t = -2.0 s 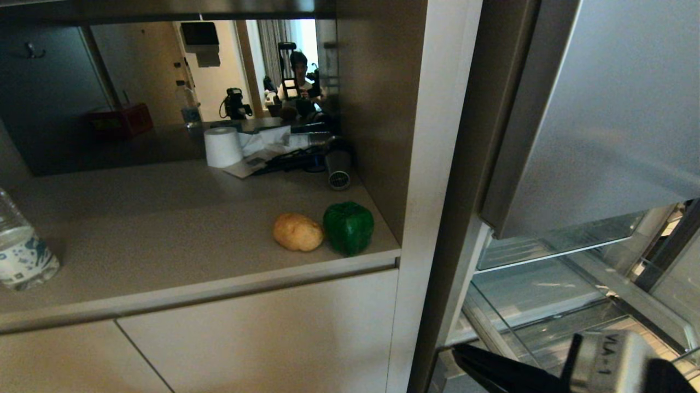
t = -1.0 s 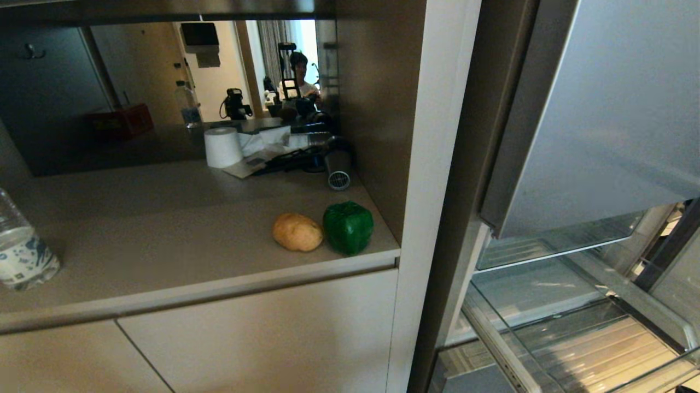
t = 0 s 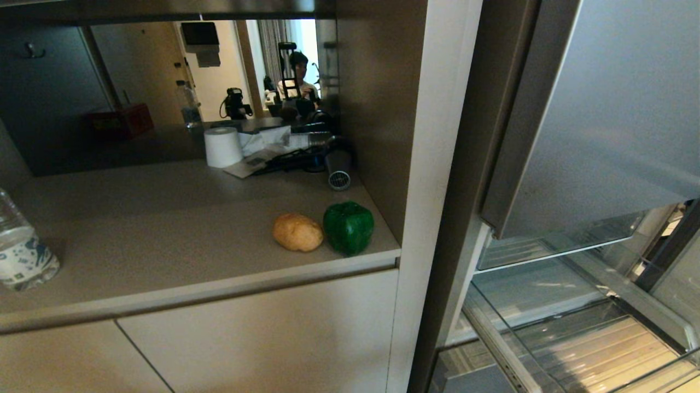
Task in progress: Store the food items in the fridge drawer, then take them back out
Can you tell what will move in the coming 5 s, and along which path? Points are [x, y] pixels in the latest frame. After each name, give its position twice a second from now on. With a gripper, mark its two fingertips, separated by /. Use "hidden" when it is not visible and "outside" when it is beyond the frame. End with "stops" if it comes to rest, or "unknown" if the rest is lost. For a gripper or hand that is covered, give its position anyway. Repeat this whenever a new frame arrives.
clear plastic fridge drawer: [591, 333] [591, 333] [591, 333] [589, 330] [575, 318] [559, 298] [558, 293] stops
robot's right gripper: outside outside outside [683, 370]/[684, 371] [638, 324]/[639, 325] [610, 286]/[611, 286] [609, 285]/[609, 286] outside outside outside outside

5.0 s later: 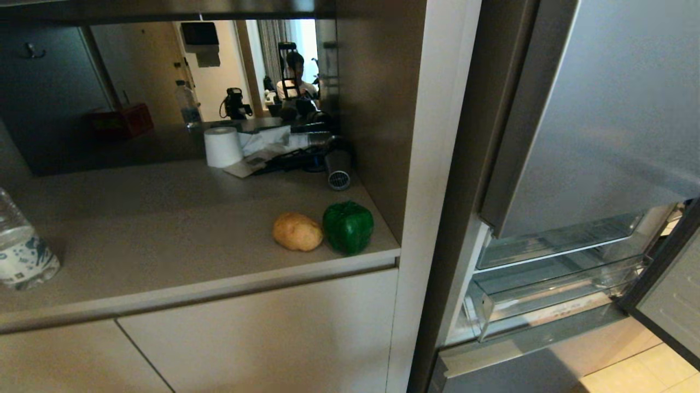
clear plastic fridge drawer: [558, 293] [457, 270] [369, 265] [325, 269] stops
gray fridge door: [672, 290] [624, 262] [569, 241] [527, 226] [528, 227] [528, 227] [528, 227] [528, 227] [528, 227] [528, 228] [528, 237]
robot's right gripper: outside outside outside outside outside outside outside outside [689, 218]/[690, 219] [666, 216]/[667, 216] [652, 232]/[653, 232]

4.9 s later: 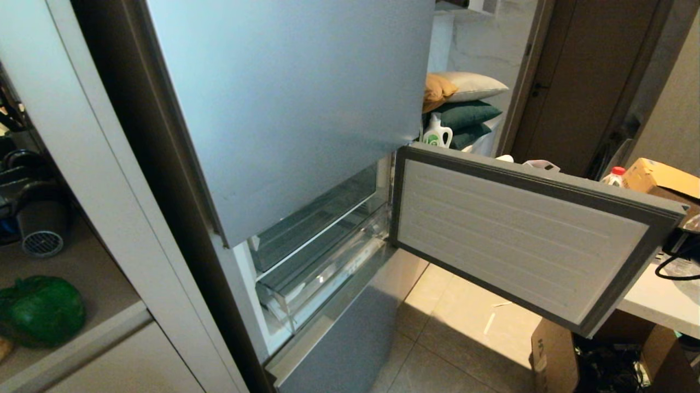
gray fridge door: [529, 233] [525, 250] [499, 280] [463, 286] [427, 289] [420, 288] [357, 272] [336, 264] [331, 259] [326, 254] [326, 253]
robot's right gripper: [655, 226]/[657, 226] [642, 248]/[643, 248] [593, 285]/[594, 285] [552, 310]/[553, 309] [487, 258]/[487, 258] [433, 241]/[434, 241] [377, 237]/[378, 236] [367, 224]/[367, 223] [395, 246]/[396, 246] [582, 269]/[584, 268] outside

